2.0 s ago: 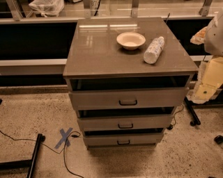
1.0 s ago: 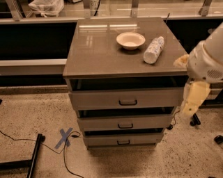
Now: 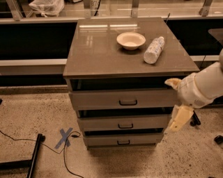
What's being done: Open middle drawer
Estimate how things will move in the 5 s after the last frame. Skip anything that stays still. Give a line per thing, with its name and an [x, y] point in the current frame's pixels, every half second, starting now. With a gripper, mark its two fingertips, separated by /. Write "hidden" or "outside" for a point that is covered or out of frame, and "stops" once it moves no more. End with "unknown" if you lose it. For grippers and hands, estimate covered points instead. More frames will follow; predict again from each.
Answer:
gripper: [165, 82]/[167, 132] [162, 87]/[167, 136] [161, 88]/[168, 138] [163, 93]/[167, 140] [162, 100]/[167, 144] [159, 105]/[165, 147] [158, 106]/[163, 147] [154, 109]/[158, 148] [150, 113]/[153, 149] [148, 113]/[149, 148] [146, 113]/[146, 147]

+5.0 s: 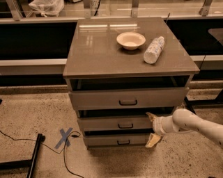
gripper: [146, 113]/[146, 147] [147, 113]/[147, 145] [147, 113]/[147, 143] [147, 113]/[146, 142] [147, 113]/[146, 141] [147, 113]/[146, 142] [147, 113]/[147, 146] [146, 113]/[147, 145] [144, 113]/[146, 142] [143, 114]/[145, 138] [143, 117]/[144, 132]

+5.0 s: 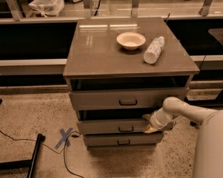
grey drawer with black handle: [125, 124] [126, 128] [126, 129] stops
gripper: [143, 117]/[144, 132] [143, 123]/[145, 135] [142, 122]/[147, 143] [143, 114]/[150, 146] [143, 112]/[151, 145] [145, 111]/[152, 141] [146, 110]/[153, 137] [149, 119]/[152, 131] [147, 125]/[148, 127] [146, 126]/[147, 128] [145, 127]/[146, 130]

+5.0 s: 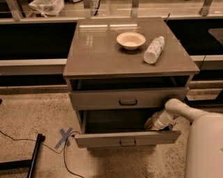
grey drawer with black handle: [126, 130] [127, 131] [127, 132] [127, 132] [127, 132] [127, 132] [127, 132] [128, 134] [128, 136] stops
gripper: [145, 127]/[146, 130] [144, 129]/[145, 132] [145, 131]/[146, 134] [143, 131]/[145, 133] [142, 130]/[144, 133] [138, 129]/[140, 132] [136, 132]/[137, 135] [136, 136]/[137, 139] [139, 141]/[140, 144] [138, 137]/[140, 140] [138, 132]/[139, 136]

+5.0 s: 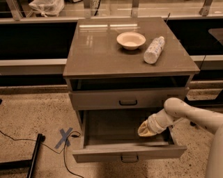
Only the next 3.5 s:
gripper: [138, 132]/[139, 136] [135, 132]/[136, 136] [132, 135]/[133, 138] [133, 139]/[134, 142] [136, 142]/[137, 145] [138, 145]/[139, 148] [141, 147]/[143, 150] [146, 137]/[147, 140]

